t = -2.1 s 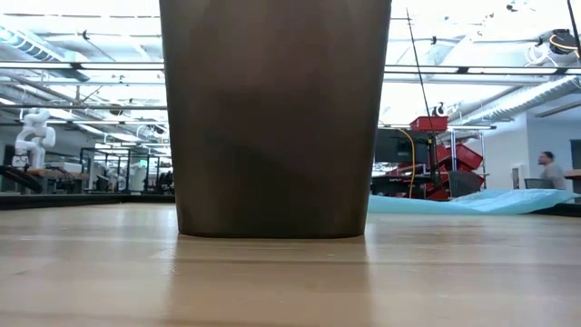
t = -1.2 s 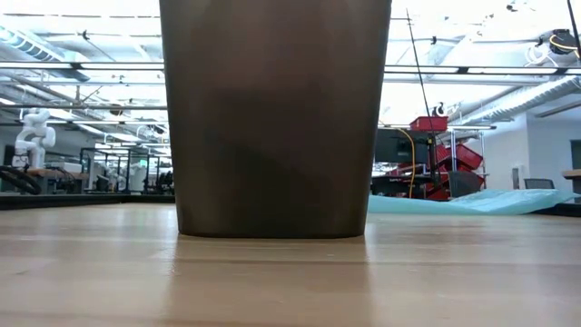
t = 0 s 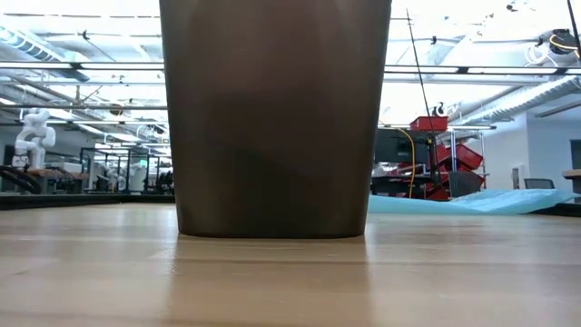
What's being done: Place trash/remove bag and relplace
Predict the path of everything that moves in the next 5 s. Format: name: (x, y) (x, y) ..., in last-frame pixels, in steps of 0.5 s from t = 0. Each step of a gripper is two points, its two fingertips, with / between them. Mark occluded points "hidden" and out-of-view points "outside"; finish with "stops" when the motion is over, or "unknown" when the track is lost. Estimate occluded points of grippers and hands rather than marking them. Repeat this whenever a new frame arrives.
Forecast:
pink plastic bag of trash: (274, 111) (274, 111) (274, 111) (274, 111) (274, 110) (274, 108) (275, 105) (276, 92) (282, 64) (290, 27) (295, 5)

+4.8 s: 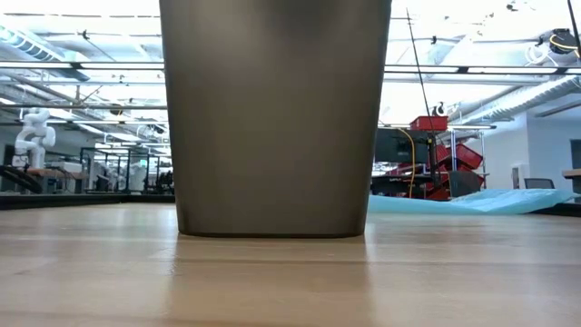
gray translucent trash bin: (274, 113) (274, 113) (274, 113) (274, 113) (274, 113) (274, 113) (274, 113) (274, 113) (274, 113) (243, 110) (229, 109)
pink plastic bag of trash: (295, 5) hidden hidden hidden hidden hidden hidden (272, 59) (283, 102) (271, 105) (222, 106)

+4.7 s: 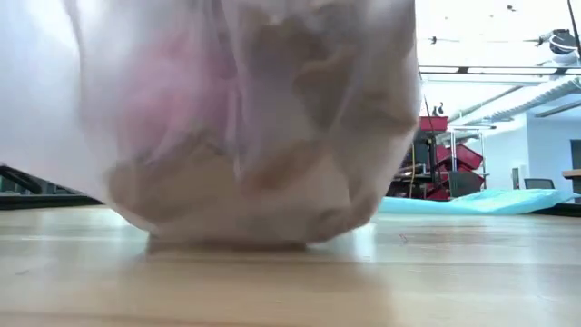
pink plastic bag of trash: (218, 109) (226, 103) (286, 88) (336, 76) (360, 78) (366, 88) (355, 93) (347, 97) (339, 100) stops

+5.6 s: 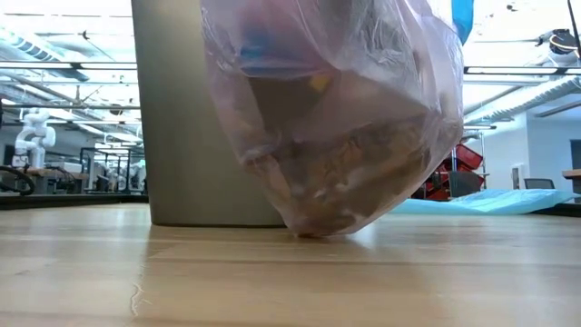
pink plastic bag of trash: (336, 102) (361, 96) (386, 91) (412, 89) (428, 90) (445, 91) (439, 84) stops
left gripper: outside outside outside outside outside (261, 24)/(271, 24) (264, 51)/(275, 53) (265, 48)/(274, 49) (266, 44)/(275, 44) (265, 41)/(274, 41) (263, 36)/(272, 36)

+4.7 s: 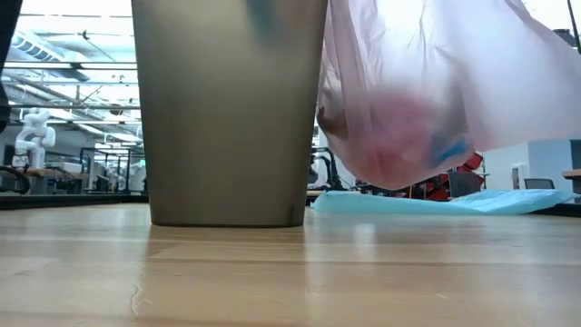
pink plastic bag of trash: (439, 85) (440, 76) (427, 89) (428, 92) (430, 95) (430, 98) (435, 100) stops
left gripper: (263, 42)/(272, 42) (262, 33)/(271, 33) (276, 38)/(285, 38) (277, 41)/(286, 41) (277, 43)/(287, 43) (278, 46)/(288, 46) (281, 48)/(290, 48) (282, 50)/(291, 50) stops

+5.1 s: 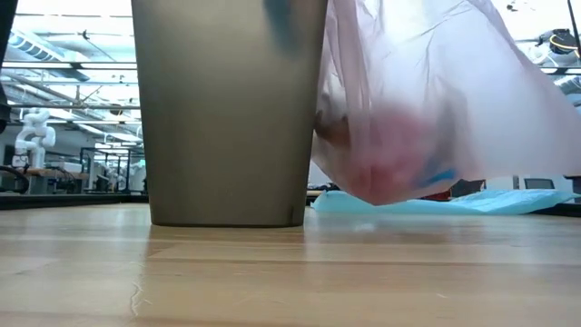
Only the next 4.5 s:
pink plastic bag of trash: (436, 102) (444, 93) (438, 94) (435, 97) (437, 94) (428, 90) (417, 96) (404, 110) (398, 113) (405, 116)
left gripper: (284, 53)/(293, 53) (282, 49)/(291, 49) (280, 47)/(289, 47) (282, 49)/(291, 49) (281, 42)/(290, 42) (280, 32)/(289, 32) (279, 33)/(288, 33) (279, 47)/(288, 47) stops

